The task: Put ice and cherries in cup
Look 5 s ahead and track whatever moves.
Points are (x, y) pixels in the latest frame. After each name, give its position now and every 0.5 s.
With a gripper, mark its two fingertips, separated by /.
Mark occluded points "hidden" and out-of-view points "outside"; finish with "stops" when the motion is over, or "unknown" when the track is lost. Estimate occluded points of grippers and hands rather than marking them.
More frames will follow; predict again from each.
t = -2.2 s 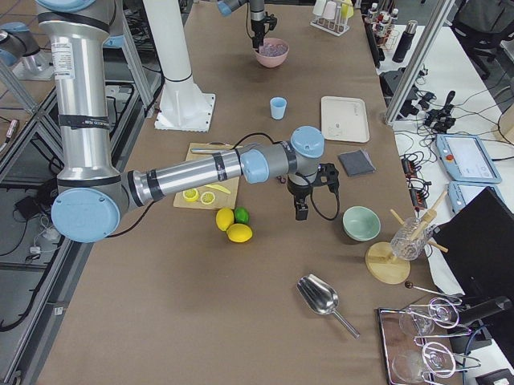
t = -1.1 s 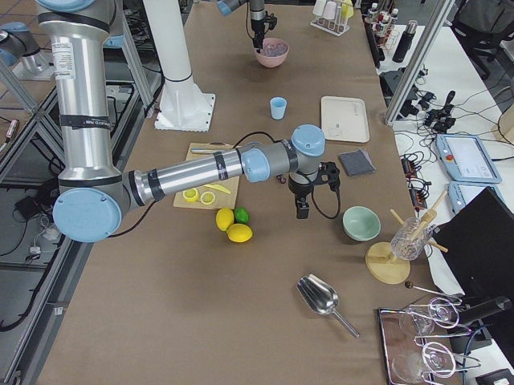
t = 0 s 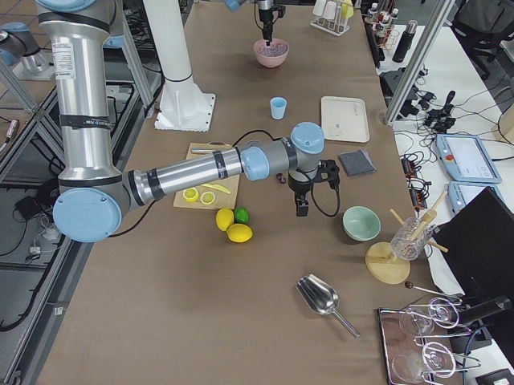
clear ice cube: (268, 44) (277, 53) (284, 64) (285, 79) (286, 92) (283, 94) (280, 97) (278, 99) hidden hidden hidden
robot's left gripper: (271, 44)/(269, 48) (282, 52)/(280, 55) (285, 67)/(283, 69) (289, 86)/(286, 88) (283, 95)/(280, 98) (281, 99)/(278, 101) (281, 99)/(278, 101) (281, 97)/(277, 101) (283, 89)/(279, 93) (298, 68)/(294, 71) (312, 37)/(308, 39)
robot's right gripper: (295, 191)/(299, 214) (294, 191)/(298, 214) (294, 192)/(297, 215) (294, 191)/(298, 214) (295, 190)/(299, 213) (295, 190)/(299, 213) (296, 188)/(300, 211) (297, 188)/(301, 211) (299, 185)/(303, 208) (300, 176)/(304, 198) (298, 163)/(298, 184)

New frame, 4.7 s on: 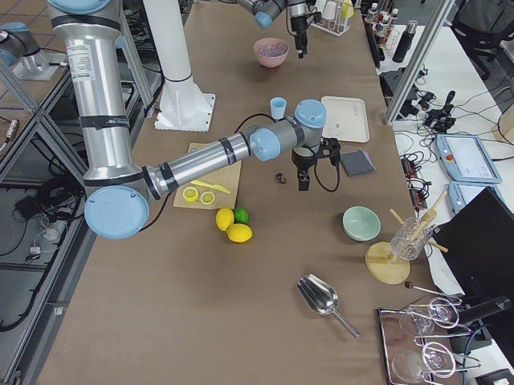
robot's left gripper: (303, 59)/(300, 62) (315, 26)/(311, 27) (315, 13)/(310, 14) stops
robot's right gripper: (299, 170)/(302, 192) (297, 162)/(294, 181) (288, 157)/(281, 173) (285, 151)/(278, 166) (289, 157)/(281, 172) (292, 166)/(283, 180) (290, 169)/(282, 182) (288, 170)/(280, 182) (286, 172)/(281, 181) (287, 174)/(283, 179) (287, 174)/(285, 178)

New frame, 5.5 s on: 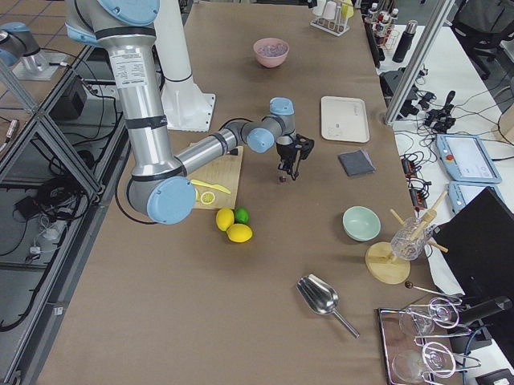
dark red cherries: (283, 178) (285, 158) (284, 125) (282, 100) (279, 99) (276, 100) (275, 101) hidden hidden hidden hidden
robot's left gripper: (314, 9)/(310, 10) (314, 9)/(310, 11) (314, 10)/(310, 11) (312, 11)/(308, 13) (309, 13)/(305, 15) (308, 12)/(305, 15) (307, 12)/(304, 15) (307, 11)/(304, 13) (305, 8)/(300, 12) (306, 1)/(301, 8) (303, 0)/(300, 7)
robot's right gripper: (289, 175)/(289, 175) (296, 156)/(296, 156) (293, 117)/(293, 117) (285, 93)/(285, 93) (281, 90)/(281, 90) (278, 94)/(278, 94) (277, 96)/(277, 97) (277, 88)/(277, 102) (284, 88)/(282, 105) (295, 122)/(294, 139) (298, 180)/(302, 200)

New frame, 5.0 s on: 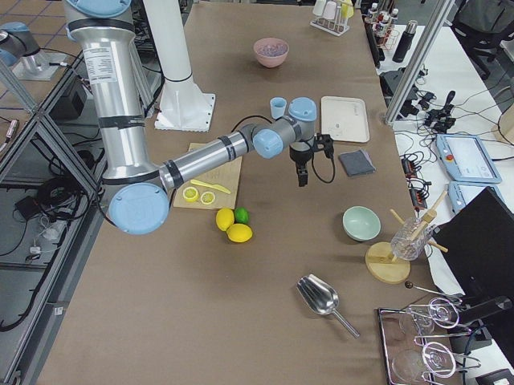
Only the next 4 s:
robot's left gripper: (304, 0)/(300, 7) outside outside outside outside outside outside stops
robot's right gripper: (298, 175)/(302, 194) (293, 232)/(298, 257) (279, 258)/(281, 288) (276, 238)/(277, 267) (273, 227)/(272, 255) (271, 229)/(269, 257) (269, 232)/(267, 261) stops

